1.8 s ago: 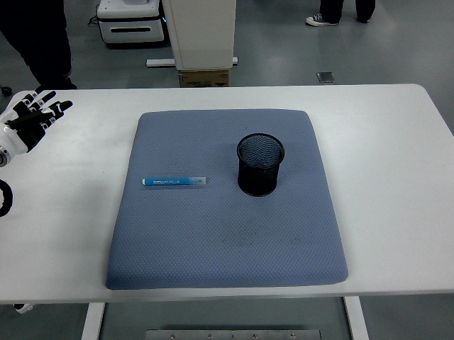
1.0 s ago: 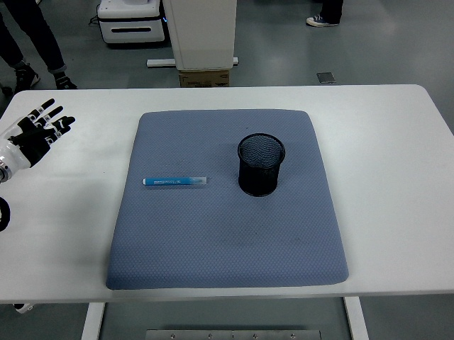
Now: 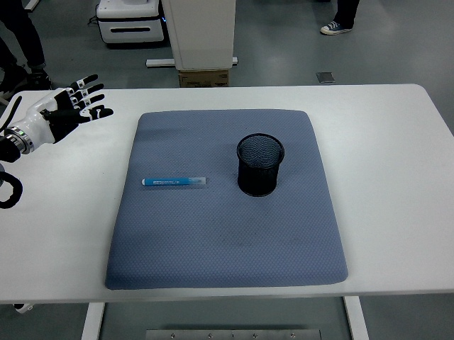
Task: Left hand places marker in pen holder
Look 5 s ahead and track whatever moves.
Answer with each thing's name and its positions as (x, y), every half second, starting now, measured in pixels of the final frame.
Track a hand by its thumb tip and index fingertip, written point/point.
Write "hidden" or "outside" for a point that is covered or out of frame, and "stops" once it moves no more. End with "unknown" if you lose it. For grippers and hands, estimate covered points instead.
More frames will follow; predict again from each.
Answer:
black and white robot hand: (113, 112)/(97, 76) (147, 140)/(143, 94) (183, 148)/(184, 103) (177, 188)/(199, 138) (169, 197)/(204, 153) (160, 201)/(202, 161) (155, 201)/(198, 163) (157, 202)/(202, 166) (154, 204)/(201, 171) (157, 208)/(202, 176) (168, 204)/(199, 184)

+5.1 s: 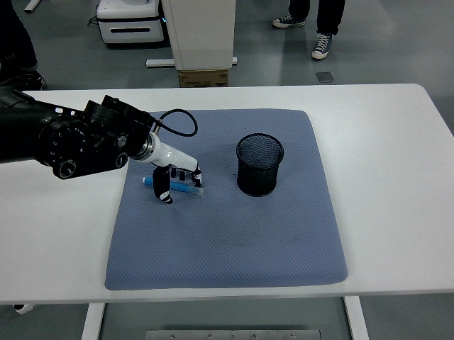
blue marker: (173, 186) (170, 193) (170, 193) (170, 193) (170, 193) (170, 193) (170, 193) (170, 188) (171, 180) (184, 166) (209, 150)
black and white robot hand: (171, 203)/(199, 186) (175, 195)/(189, 193) (177, 184)/(189, 184) (175, 189)/(189, 188) (175, 195)/(190, 194) (174, 198)/(190, 195) (173, 200)/(188, 196) (172, 195)/(185, 192) (174, 186)/(186, 185) (187, 172)/(199, 169) (213, 155)/(225, 150)

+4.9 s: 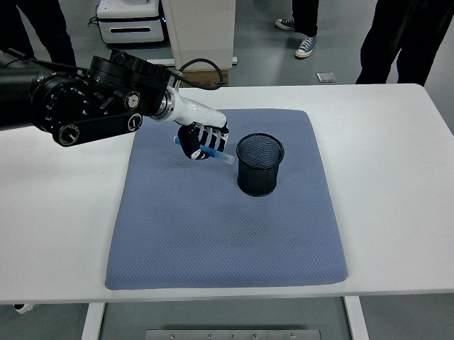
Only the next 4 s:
blue marker: (204, 150) (234, 147) (261, 144) (274, 140) (261, 162) (266, 165) (269, 162) stops
black and white robot hand: (208, 155)/(220, 152) (237, 152)/(250, 145) (264, 148)/(277, 139) (273, 146)/(289, 134) (286, 142)/(298, 134) (264, 124)/(271, 72) (204, 84)/(187, 34) (154, 88)/(129, 52) (106, 96)/(76, 68)

